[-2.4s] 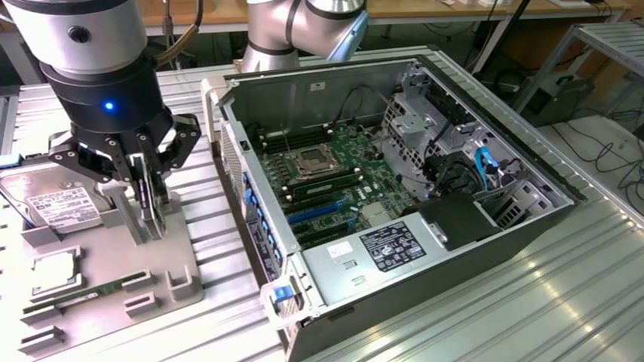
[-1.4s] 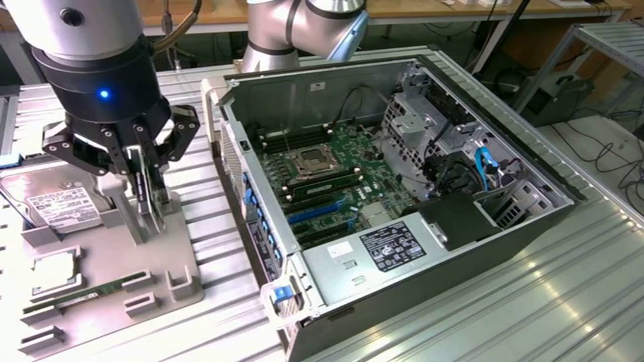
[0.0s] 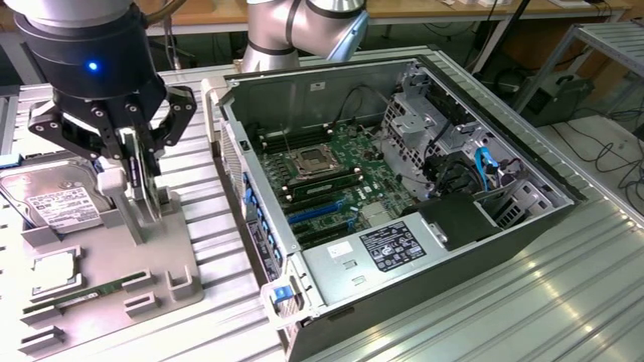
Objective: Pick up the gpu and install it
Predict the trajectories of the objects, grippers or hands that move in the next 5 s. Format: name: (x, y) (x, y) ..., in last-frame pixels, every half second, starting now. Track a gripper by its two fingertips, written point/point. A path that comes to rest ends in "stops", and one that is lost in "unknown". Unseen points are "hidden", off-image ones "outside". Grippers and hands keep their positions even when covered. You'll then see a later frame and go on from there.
graphics card: (143, 177) (141, 171) (139, 165) (137, 160) (134, 155) (133, 151) (132, 148) (133, 147) stops
gripper: (155, 173)/(137, 177) (153, 167)/(135, 171) (151, 162)/(132, 165) (149, 157)/(130, 160) (148, 155)/(129, 159) (147, 153)/(128, 157) (146, 149)/(126, 152) (145, 148)/(125, 151) (146, 147)/(126, 151) stops

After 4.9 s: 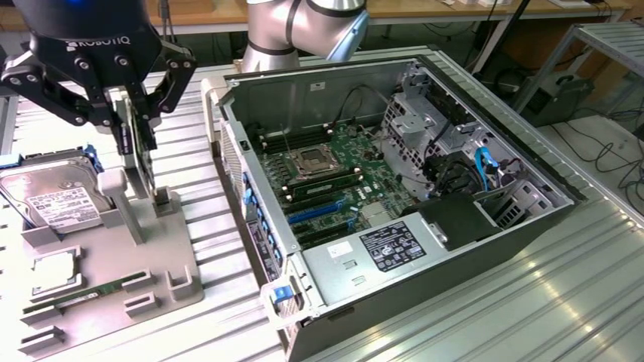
graphics card: (136, 145) (141, 144) (146, 143) (152, 142) (157, 141) (161, 140) (165, 140) (170, 139) (175, 138) (179, 138) (184, 137)
gripper: (150, 147)/(130, 150) (154, 146)/(134, 149) (162, 145)/(142, 148) (167, 144)/(147, 147) (170, 143)/(151, 146) (173, 142)/(154, 146) (177, 142)/(158, 145) (180, 141)/(162, 144) (185, 140)/(166, 144) (189, 139)/(171, 143) (193, 139)/(174, 142)

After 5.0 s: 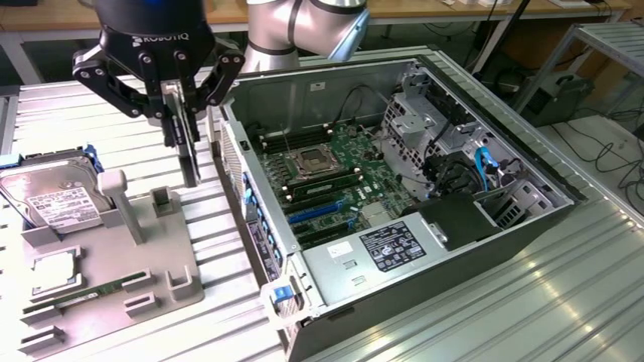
graphics card: (184, 137) (188, 136) (192, 135) (197, 133) (202, 133) (207, 131) (216, 130) (226, 128) (254, 123) (282, 118) (310, 114)
gripper: (193, 139)/(174, 142) (196, 138)/(178, 142) (200, 138)/(182, 141) (204, 137)/(186, 140) (208, 136)/(190, 139) (212, 135)/(195, 138) (216, 135)/(199, 138) (220, 134)/(203, 137) (258, 127)/(242, 130) (291, 121)/(277, 123) (311, 117)/(298, 120)

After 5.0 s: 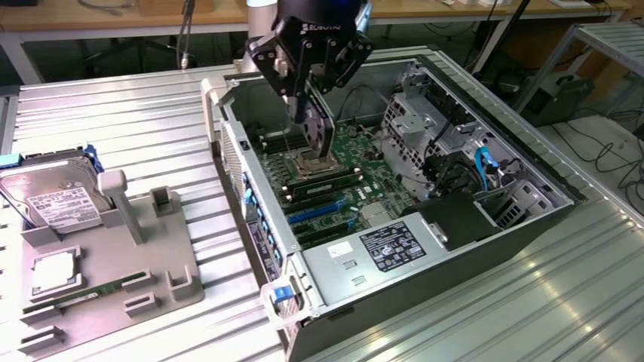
graphics card: (310, 114) (315, 112) (320, 111) (325, 110) (330, 109) (335, 107) (341, 105) (345, 104) (348, 103) (352, 102) (356, 100)
gripper: (311, 117)/(298, 120) (316, 116)/(302, 119) (321, 116)/(307, 118) (325, 115)/(312, 117) (331, 114)/(318, 116) (336, 113)/(323, 115) (341, 112)/(328, 114) (345, 111)/(332, 114) (348, 111)/(335, 113) (351, 110)/(339, 112) (358, 108)/(346, 111)

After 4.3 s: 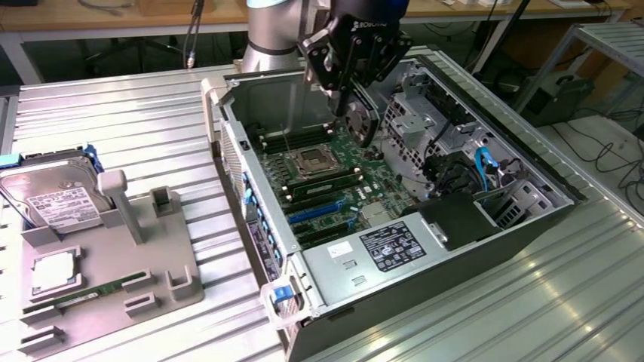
graphics card: (350, 103) (355, 101) (358, 99) (361, 97) (364, 96) (364, 96) (362, 93) stops
gripper: (349, 110)/(337, 113) (356, 109)/(344, 112) (362, 108)/(350, 110) (366, 106)/(354, 109) (367, 104)/(355, 107) (367, 104)/(355, 106) (366, 102)/(354, 104) (362, 98)/(351, 100) stops

